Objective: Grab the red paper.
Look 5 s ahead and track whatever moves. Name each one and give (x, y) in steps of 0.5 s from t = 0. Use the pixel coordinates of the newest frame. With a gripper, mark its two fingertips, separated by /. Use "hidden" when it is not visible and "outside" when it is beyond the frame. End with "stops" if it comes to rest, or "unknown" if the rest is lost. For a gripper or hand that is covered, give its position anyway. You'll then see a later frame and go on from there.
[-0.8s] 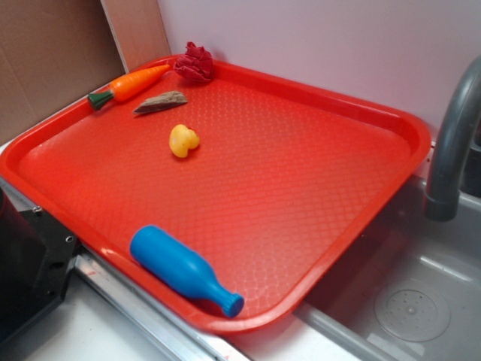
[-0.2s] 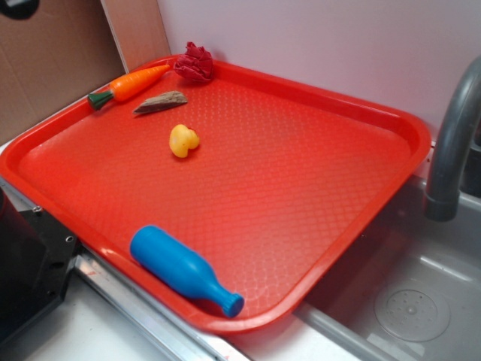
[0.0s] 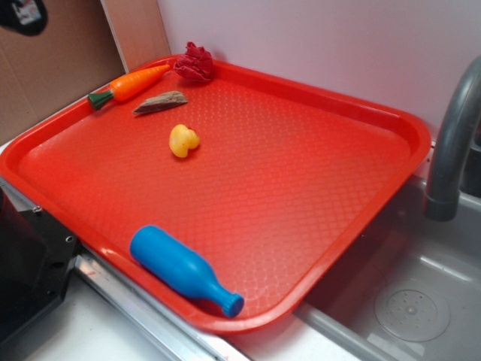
robot's right gripper: outside/(40, 28) (96, 57)/(134, 69) (162, 52)/(199, 62) (150, 50)/(189, 59) (117, 43)/(156, 50) (123, 55)/(160, 65) (141, 67)/(177, 79) (174, 78)/(208, 91) (175, 79)/(208, 92) (173, 76)/(208, 87) (173, 67)/(210, 77)

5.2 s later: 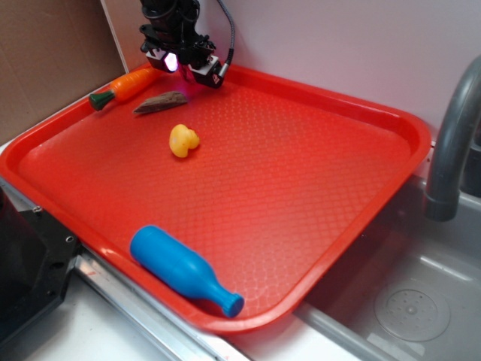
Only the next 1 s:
crumpled red paper: (194, 64) (192, 66) (186, 71)

